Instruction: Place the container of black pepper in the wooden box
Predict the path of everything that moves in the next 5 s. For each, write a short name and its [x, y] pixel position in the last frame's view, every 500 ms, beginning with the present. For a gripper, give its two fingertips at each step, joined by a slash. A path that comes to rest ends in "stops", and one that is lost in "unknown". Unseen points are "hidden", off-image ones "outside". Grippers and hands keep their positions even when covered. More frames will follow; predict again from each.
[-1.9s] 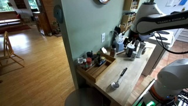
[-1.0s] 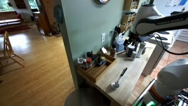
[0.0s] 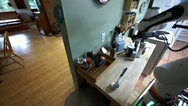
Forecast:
dark pepper grinder: [136, 46] [136, 46] [136, 46] [136, 46] [136, 46] [137, 46] [138, 43] [137, 36] [134, 29] [125, 27] [123, 28]
gripper: [141, 42]/[133, 43] [142, 40]/[134, 41] [142, 41]/[134, 42] [141, 43]/[133, 43] [139, 43]/[134, 43] [140, 43]/[135, 43] [142, 39]/[137, 39] [143, 31]/[138, 31] [139, 22]/[134, 23] [128, 19]/[124, 21] [128, 19]/[124, 22]

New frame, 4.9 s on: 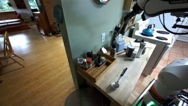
dark pepper grinder: [124, 28] [116, 30] [109, 33] [104, 36] [103, 41] [102, 44] [101, 46] [102, 48] [102, 49] stops
gripper: [128, 19]/[124, 22] [125, 18]/[121, 21] [112, 22]/[109, 25] [105, 29]/[103, 32] [104, 35]/[102, 38] [103, 39]/[101, 42] [102, 39]/[100, 42] [103, 41]/[100, 44] [103, 43]/[100, 46] stops

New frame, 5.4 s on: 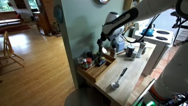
gripper: [102, 44]/[99, 46] [100, 44]/[97, 46] [99, 45]/[96, 47] [99, 45]/[96, 47] [99, 44]/[95, 47] [98, 44]/[93, 47] [102, 45]/[97, 48] [103, 46]/[98, 48] [102, 49]/[100, 50] [102, 51]/[102, 51] [102, 50]/[102, 50]

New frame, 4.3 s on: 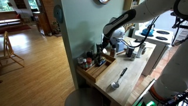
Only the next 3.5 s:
gripper: [102, 50]/[101, 51] [102, 50]/[102, 50] [101, 50]/[101, 50] [100, 50]/[100, 50] [100, 51]/[100, 51] [104, 52]/[104, 52] [112, 45]/[111, 46] [123, 39]/[121, 40]

